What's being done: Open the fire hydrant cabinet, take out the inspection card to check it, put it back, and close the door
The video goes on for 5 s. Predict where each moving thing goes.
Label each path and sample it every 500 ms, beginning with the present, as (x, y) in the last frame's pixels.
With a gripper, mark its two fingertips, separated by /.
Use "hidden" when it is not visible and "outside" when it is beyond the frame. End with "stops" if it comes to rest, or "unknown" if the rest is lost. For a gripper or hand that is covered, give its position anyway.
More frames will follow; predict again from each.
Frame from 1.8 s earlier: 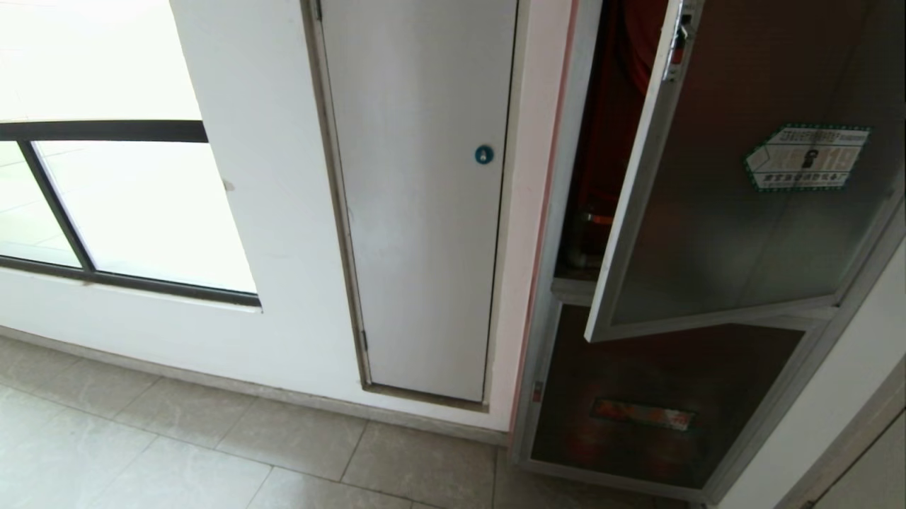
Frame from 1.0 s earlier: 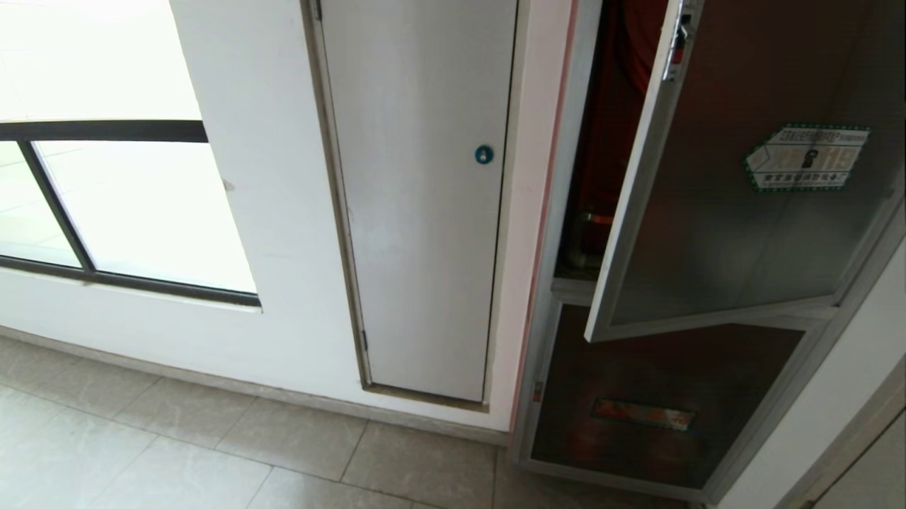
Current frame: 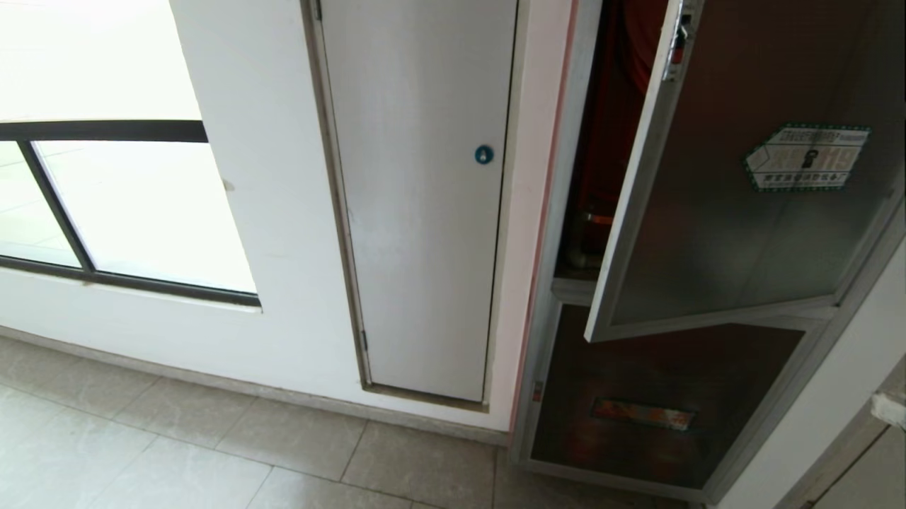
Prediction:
glass cabinet door with metal frame: (757, 158) (757, 158) (757, 158) (757, 158) (757, 158) (757, 158) (757, 158) (758, 158) (762, 159) (774, 161) (794, 167)
right gripper: outside (674, 216)/(675, 223) (628, 178)/(631, 184) (598, 143)/(603, 147) (606, 135)/(611, 139) (619, 136)/(625, 140) (625, 138)/(631, 142) (630, 136)/(636, 141) (636, 134)/(642, 138) (651, 127)/(657, 132) (684, 116)/(690, 121)

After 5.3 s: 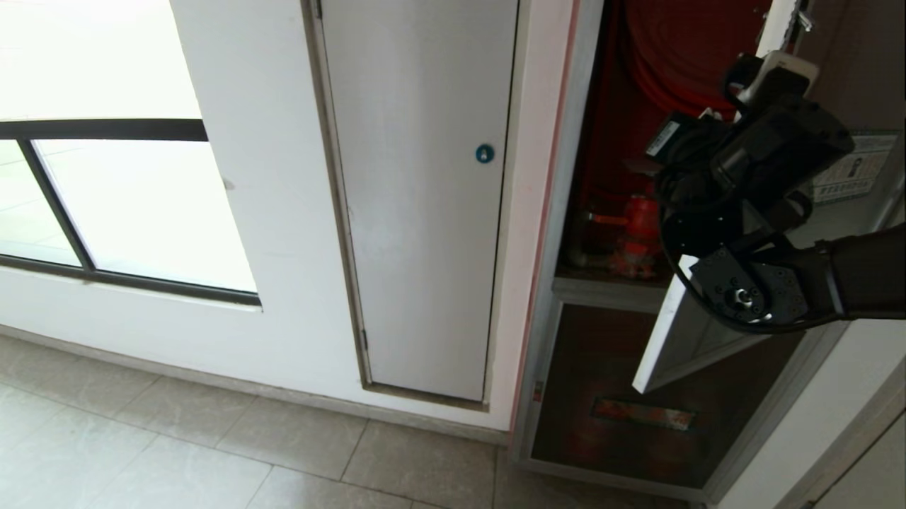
glass cabinet door with metal frame: (807, 173) (831, 189) (857, 221) (873, 282) (885, 318) (889, 314) (891, 299) (892, 282) stops
right gripper: (708, 110)/(715, 115) (772, 105)/(780, 110) (839, 97)/(847, 103) outside outside outside outside outside outside outside outside

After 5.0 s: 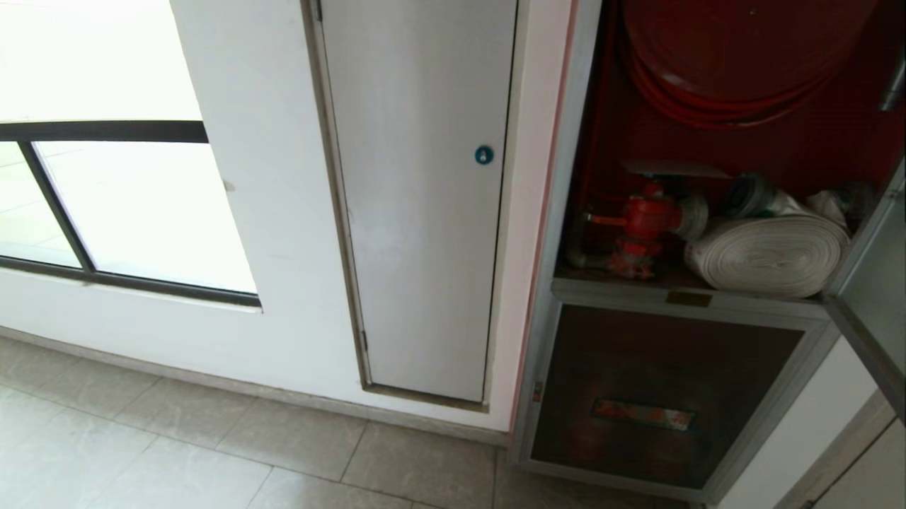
glass cabinet door with metal frame: (892, 276) (892, 276) (892, 276) (892, 276) (894, 286) (896, 302) (899, 318) hidden hidden hidden hidden
inspection card in plastic sleeve: (677, 168) (677, 168) (677, 168) (677, 168) (683, 171) (692, 174) (701, 178) (746, 198) (791, 218) (835, 237) (852, 247)

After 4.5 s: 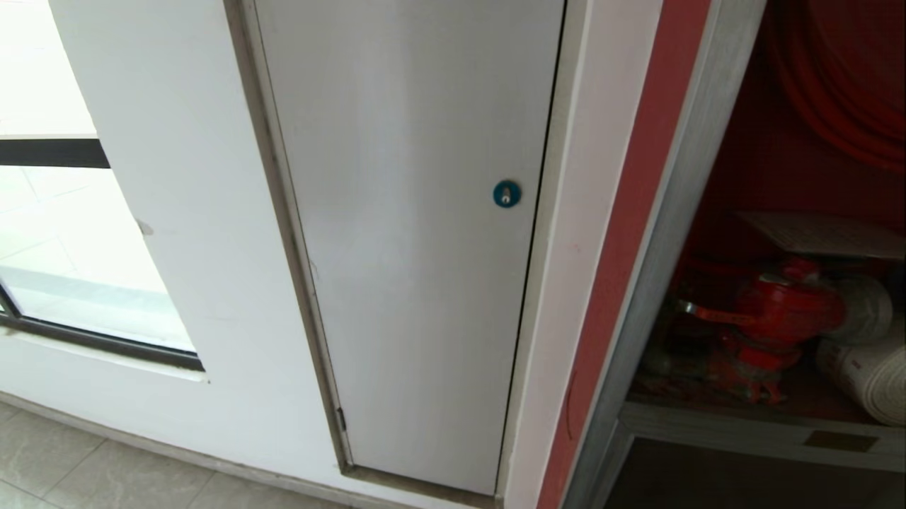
inspection card in plastic sleeve: (834, 236) (851, 246) (868, 256) (883, 266) stops

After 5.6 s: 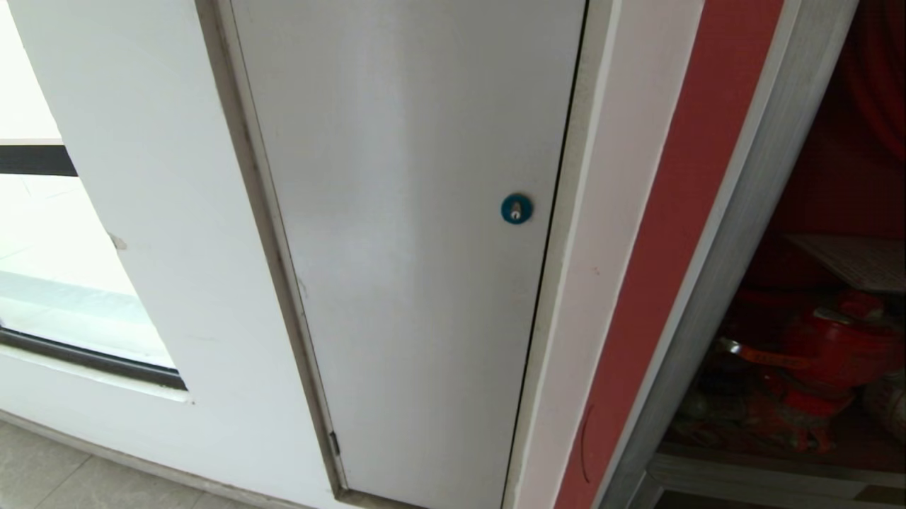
inspection card in plastic sleeve: (883, 266) (883, 266) (883, 266) (893, 222) (898, 236) (900, 256) (901, 254) (903, 246) (904, 229) (905, 233) (904, 264)

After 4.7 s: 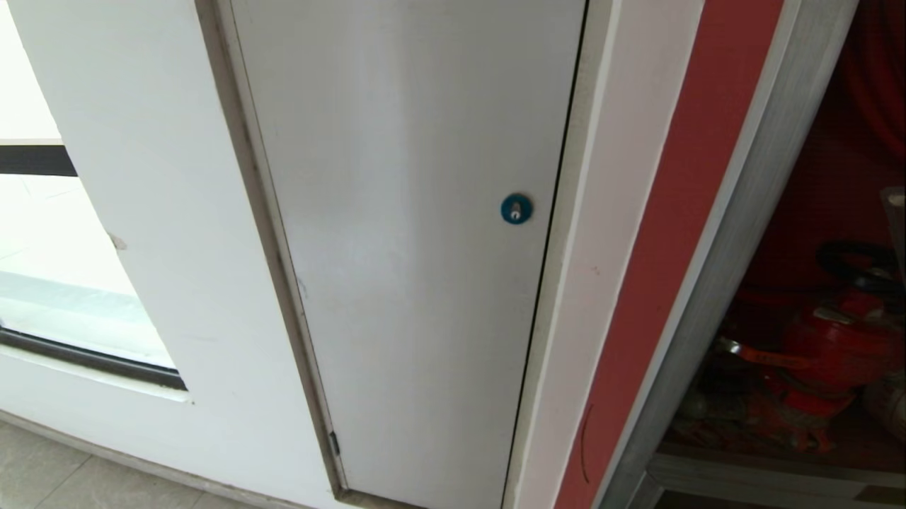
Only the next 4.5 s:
inspection card in plastic sleeve: (905, 247) (903, 278) (893, 311) (881, 344) (862, 361) (842, 377) (815, 357) (781, 295) (725, 213) (666, 174)
right gripper: outside outside outside outside outside (866, 489)/(864, 495) (837, 476)/(834, 482) (785, 433)/(783, 440) (694, 365)/(694, 372) (617, 336)/(619, 343)

